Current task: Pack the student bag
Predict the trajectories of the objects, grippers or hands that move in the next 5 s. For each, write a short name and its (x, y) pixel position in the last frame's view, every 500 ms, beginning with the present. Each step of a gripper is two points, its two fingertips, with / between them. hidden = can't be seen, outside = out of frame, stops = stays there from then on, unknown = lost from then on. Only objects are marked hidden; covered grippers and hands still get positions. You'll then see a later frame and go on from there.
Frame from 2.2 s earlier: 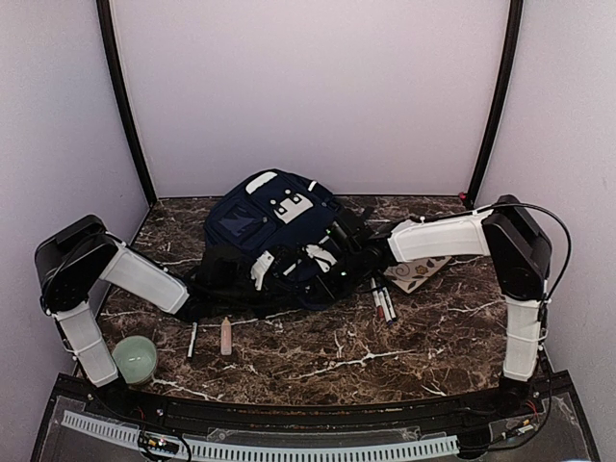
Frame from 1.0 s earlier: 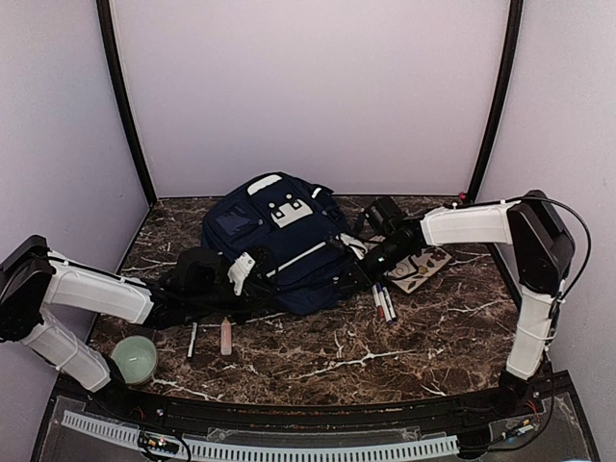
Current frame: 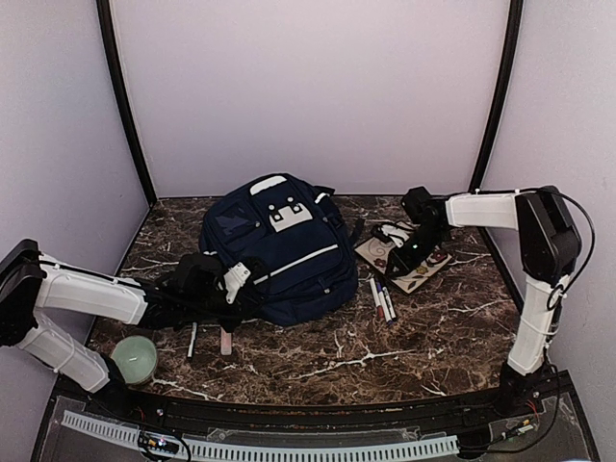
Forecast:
robot's left gripper: (253, 304)/(254, 305) (252, 304)/(254, 306) (250, 299)/(257, 306) (266, 291)/(274, 301) (306, 293)/(315, 309) (316, 280)/(324, 297) (325, 285)/(330, 297) (328, 289)/(329, 292) stops
robot's right gripper: (386, 277)/(389, 275) (338, 271)/(344, 265) (312, 294)/(321, 287) (321, 283)/(323, 282) (327, 271)/(329, 270) (328, 268)/(329, 268) (329, 270)/(330, 270) (345, 264)/(350, 262) (352, 275)/(356, 270) (346, 286)/(351, 278) (344, 285)/(345, 282)

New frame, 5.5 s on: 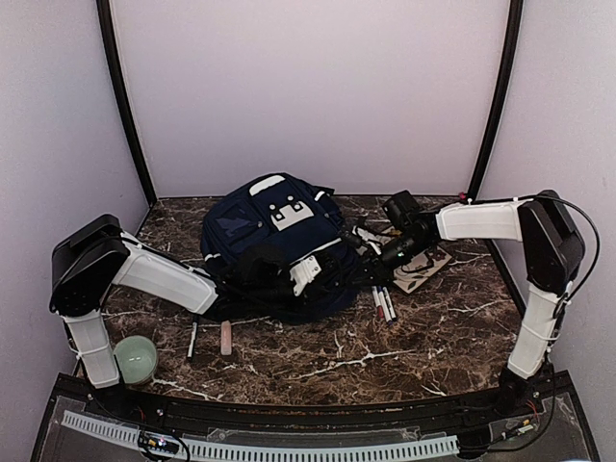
robot's left gripper: (325, 291)/(326, 293) (321, 295)/(322, 297) (320, 297)/(321, 299) (319, 296)/(320, 298) (317, 295)/(318, 297) (314, 290)/(315, 292) (308, 292)/(309, 295) (295, 300)/(297, 302) (290, 303)/(291, 306) stops
robot's right gripper: (348, 286)/(349, 282) (339, 294)/(341, 282) (335, 300)/(335, 293) (340, 295)/(340, 294) (343, 293)/(343, 292) (345, 282)/(346, 281) (357, 278)/(357, 277) (371, 264)/(371, 264) (366, 253)/(366, 253) (364, 251)/(365, 250) (364, 244)/(367, 242)

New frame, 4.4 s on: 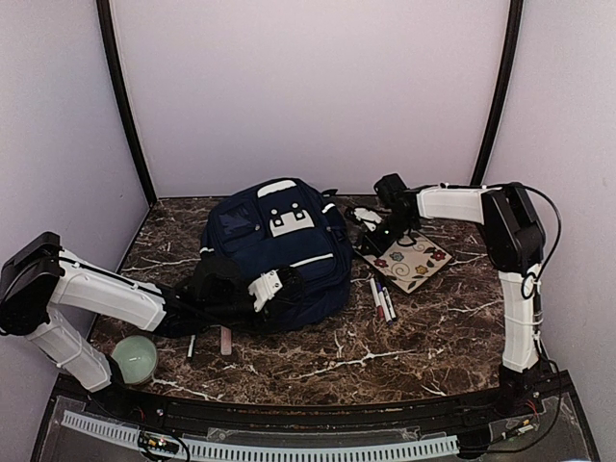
robot's left gripper: (290, 303)/(292, 306) (289, 305)/(291, 309) (280, 284)/(288, 299) (273, 249)/(291, 270) (288, 275)/(298, 295) (288, 260)/(297, 277) (290, 250)/(299, 265) (293, 261)/(294, 263) (284, 251)/(285, 252) stops
robot's right gripper: (365, 251)/(365, 251) (362, 245)/(363, 244) (384, 228)/(394, 221) (393, 248)/(401, 239) (393, 256)/(401, 247) (393, 255)/(400, 246) (393, 261)/(400, 252) (388, 288)/(394, 280) (386, 311)/(393, 303) stops

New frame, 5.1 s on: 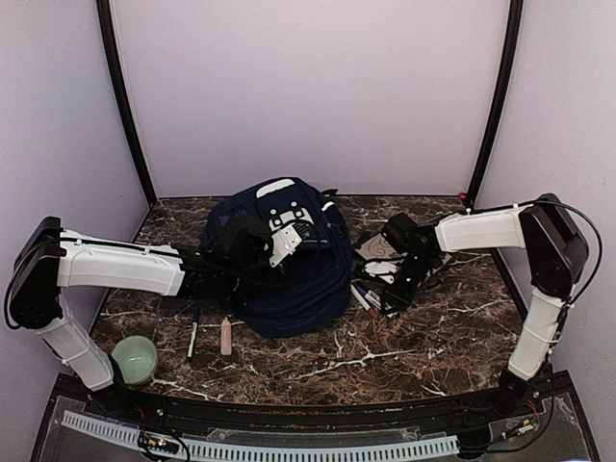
white marker with black cap: (380, 302) (381, 302) (382, 301) (385, 299) (386, 289) (380, 267) (332, 261) hidden (286, 258) (289, 246) (291, 243)
robot's left gripper: (282, 252)/(283, 253) (282, 252)/(283, 254) (281, 252)/(282, 254) (281, 253)/(282, 254) (281, 252)/(282, 254) (284, 247)/(286, 248) (284, 229)/(286, 231) (285, 228)/(286, 229) stops
robot's right gripper: (383, 312)/(389, 301) (376, 295)/(381, 288) (377, 301)/(382, 294) (379, 298)/(382, 294) (383, 290)/(385, 288) (375, 263)/(376, 260) (343, 266)/(343, 263) (304, 263)/(303, 259) (289, 253)/(288, 249) (296, 247)/(295, 232) (303, 255)/(303, 237)

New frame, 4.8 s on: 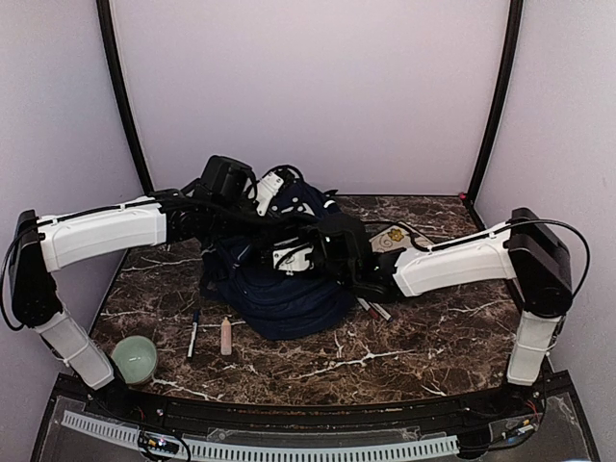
white marker with purple cap: (373, 303) (373, 303) (373, 303) (373, 303) (374, 303) (375, 301) (377, 298) (380, 295) (382, 295) (365, 265) hidden
robot's left gripper: (285, 224)/(286, 225) (284, 226)/(285, 227) (284, 230)/(286, 231) (284, 235)/(285, 236) (283, 236)/(284, 237) (283, 237)/(284, 237) (283, 238)/(284, 239) (283, 238)/(284, 239) (282, 239)/(284, 240) (283, 235)/(284, 236) (283, 233)/(284, 234)
robot's right gripper: (298, 243)/(298, 226) (332, 292)/(331, 273) (385, 298)/(389, 286) (380, 302)/(385, 293) (375, 301)/(381, 293) (373, 302)/(379, 294) (379, 303)/(386, 294) (384, 299)/(388, 294) (387, 297)/(388, 295) (375, 270)/(376, 266) (334, 262)/(334, 258)

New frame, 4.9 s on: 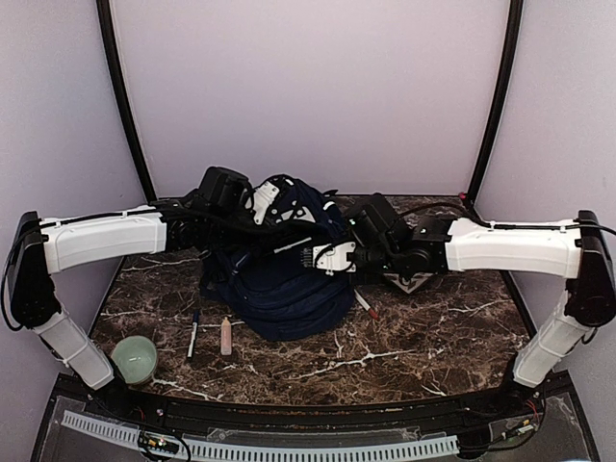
white marker with purple cap: hidden hidden (276, 261) (277, 257) (282, 253) stops
white marker with red cap: (365, 302) (365, 302) (365, 302) (365, 302) (365, 302) (365, 302) (365, 302) (365, 302) (365, 302) (383, 311) (402, 321)
robot's right gripper: (341, 260)/(341, 256) (309, 259)/(308, 256) (293, 259)/(292, 256) (287, 255)/(285, 245) (291, 259)/(288, 244) (297, 278)/(296, 259) (344, 317)/(345, 298) (381, 311)/(387, 300) (364, 309)/(371, 302) (386, 312)/(388, 309) (400, 317)/(405, 305)

